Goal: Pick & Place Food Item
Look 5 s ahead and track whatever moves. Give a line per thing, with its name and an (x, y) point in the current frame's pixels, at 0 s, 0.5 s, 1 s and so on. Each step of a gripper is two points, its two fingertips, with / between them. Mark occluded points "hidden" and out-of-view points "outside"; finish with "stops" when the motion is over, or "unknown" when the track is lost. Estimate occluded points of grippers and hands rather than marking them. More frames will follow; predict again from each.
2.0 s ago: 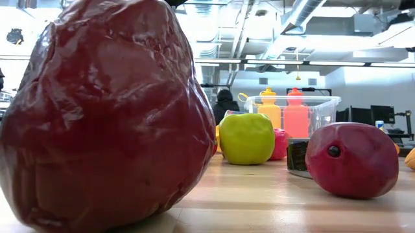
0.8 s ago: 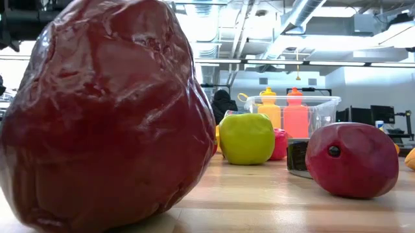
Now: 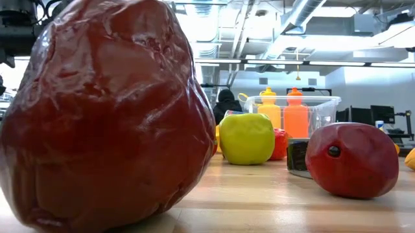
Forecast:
robot's left gripper: (125, 34)/(125, 34) (118, 51)/(118, 51) (105, 26)/(105, 26) (106, 28)/(106, 28) (106, 29)/(106, 29) (105, 31)/(105, 31) (106, 33)/(106, 33) (106, 35)/(106, 35) stops

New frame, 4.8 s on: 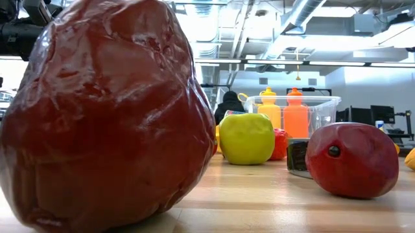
green water bottle: hidden hidden hidden hidden hidden hidden (366, 31) (298, 41) (280, 55) (296, 56) (302, 75)
golden toy croissant: (414, 159) (414, 159) (414, 159) (414, 159) (414, 159) (414, 159) (406, 137) (410, 148) (411, 151) stops
robot's right gripper: outside outside outside outside outside outside outside (307, 2)/(307, 3) (290, 21)/(290, 21) (315, 20)/(315, 20) (306, 39)/(306, 39)

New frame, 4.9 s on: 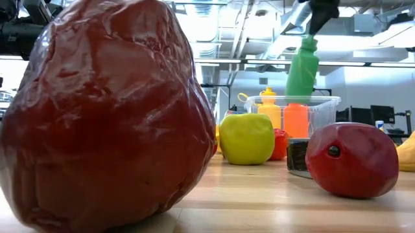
green water bottle: (303, 72) (297, 85) (291, 99) (285, 113) (286, 119) (279, 118) stops
orange water bottle: (296, 118) (299, 118) (303, 118) (306, 118) stops
robot's right gripper: (310, 35)/(310, 35) (293, 56)/(294, 56) (285, 71)/(285, 71) (284, 77)/(284, 77) (283, 86)/(284, 86) (277, 85)/(277, 85) (277, 84)/(278, 85) (275, 78)/(279, 82) (293, 20)/(294, 30) outside outside

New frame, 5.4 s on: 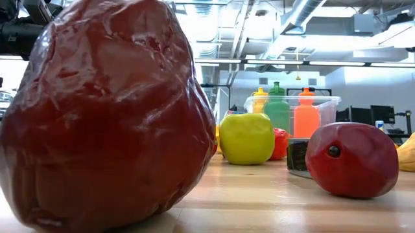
blue water bottle: hidden hidden hidden hidden hidden (384, 32) (293, 33) (301, 57) (306, 77) (306, 93) (308, 109)
robot's right gripper: outside outside outside outside outside outside outside (311, 19)/(314, 20) (297, 47)/(300, 47) (301, 57)/(304, 57) (300, 79)/(303, 79)

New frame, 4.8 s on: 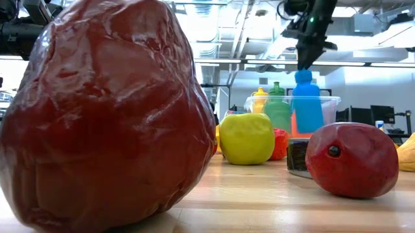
blue water bottle: (307, 102) (308, 116) (305, 119) stops
robot's left gripper: (107, 36)/(107, 36) (107, 36)/(107, 36) (107, 36)/(107, 36) (107, 36)/(107, 36) (107, 36)/(107, 36) (107, 34)/(107, 34) outside outside outside (220, 41)/(232, 31) (230, 89)/(252, 78)
robot's right gripper: (299, 72)/(302, 72) (300, 86)/(303, 86) (301, 88)/(304, 89) (298, 83)/(307, 86) (289, 30)/(297, 37) outside outside outside/(287, 2) outside/(287, 1) outside outside

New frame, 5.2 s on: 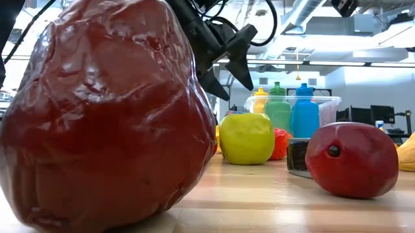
robot's left gripper: (230, 92)/(252, 81) (232, 106)/(256, 99) (226, 125)/(247, 122) (229, 120)/(243, 116) (154, 54)/(164, 54) (106, 81)/(114, 87) (110, 99)/(117, 106) (109, 116)/(116, 123) (115, 120)/(124, 127) (124, 109)/(138, 115) (124, 109)/(134, 110)
robot's right gripper: outside outside outside outside outside outside/(322, 1) stops

